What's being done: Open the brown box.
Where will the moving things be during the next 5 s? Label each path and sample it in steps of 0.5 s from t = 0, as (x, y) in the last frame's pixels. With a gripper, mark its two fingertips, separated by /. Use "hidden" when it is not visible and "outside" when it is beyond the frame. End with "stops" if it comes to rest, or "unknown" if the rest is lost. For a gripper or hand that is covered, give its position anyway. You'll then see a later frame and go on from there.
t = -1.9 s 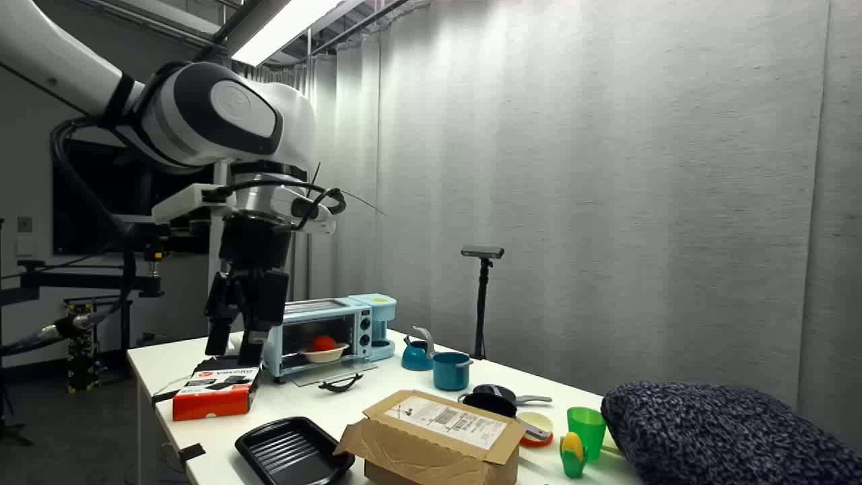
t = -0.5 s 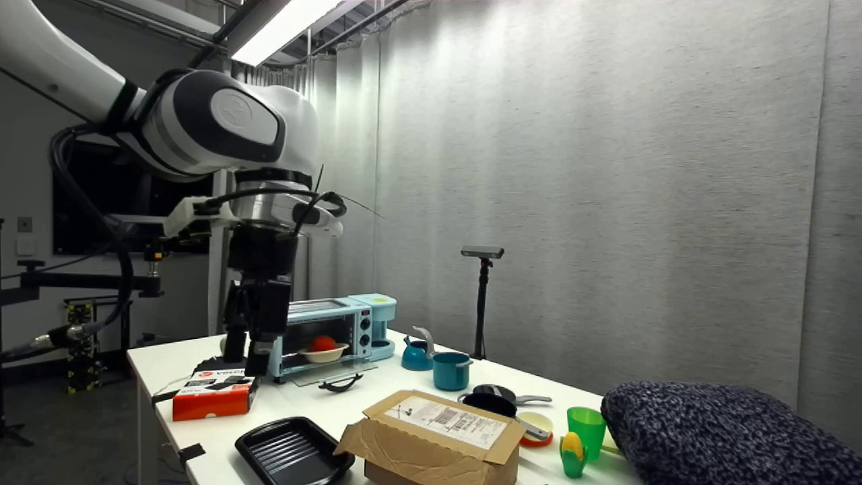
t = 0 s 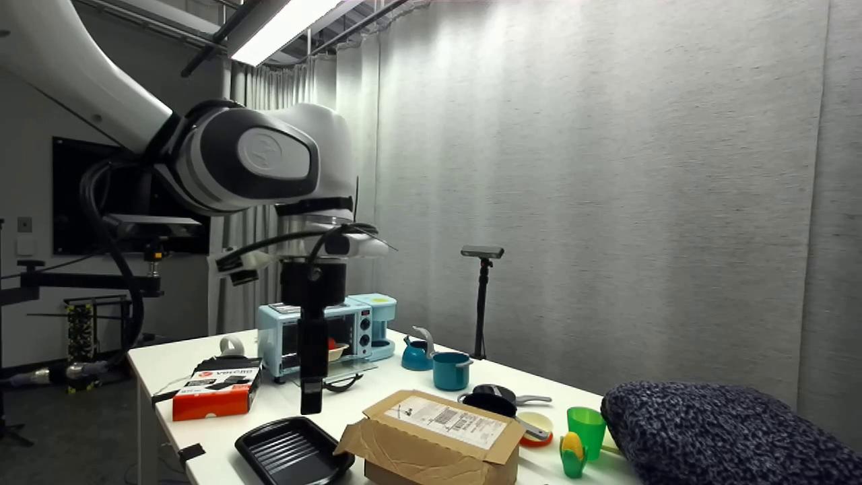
gripper: (309, 411)/(306, 386) (332, 421)/(335, 393) (361, 417)/(362, 391) (375, 457)/(388, 422) outside/(409, 475) outside/(429, 481) outside/(432, 480) outside outside outside outside

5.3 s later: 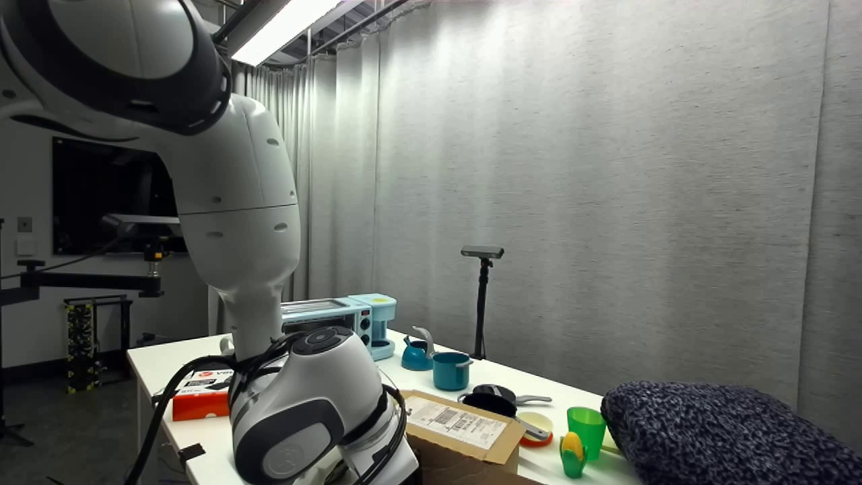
brown cardboard box: (435, 445) (435, 445) (437, 443) (441, 441) (444, 440) (446, 437) (448, 433) (450, 428) (451, 426) (452, 419) (454, 408)
gripper: outside outside outside (430, 468)/(431, 465) (431, 466)/(432, 463) (436, 450)/(436, 447) (452, 439)/(452, 436) (485, 412)/(486, 409) (484, 415)/(485, 412) (482, 408)/(483, 405) (465, 331)/(465, 329)

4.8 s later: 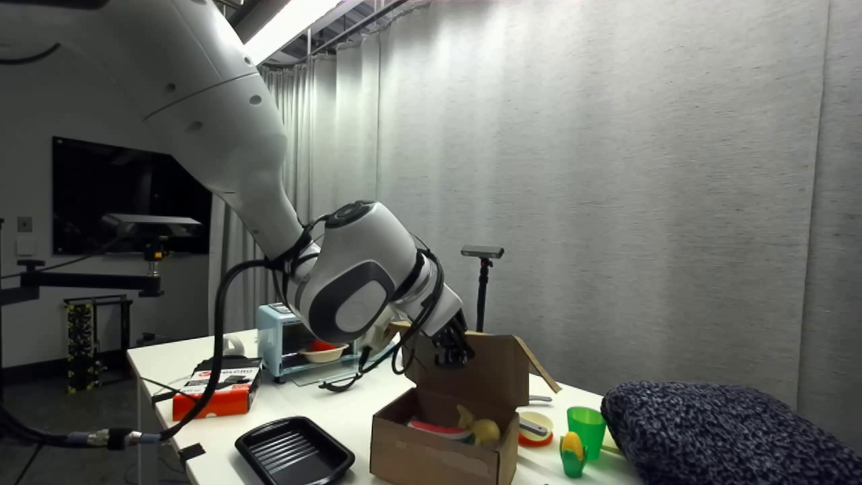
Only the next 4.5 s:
gripper: (469, 359)/(469, 357) (474, 326)/(474, 324) (511, 352)/(511, 350) (503, 348)/(503, 346) (505, 363)/(505, 361) (499, 366)/(500, 364) (489, 390)/(489, 388) (492, 395)/(492, 393) (502, 339)/(502, 337) (483, 306)/(482, 305)

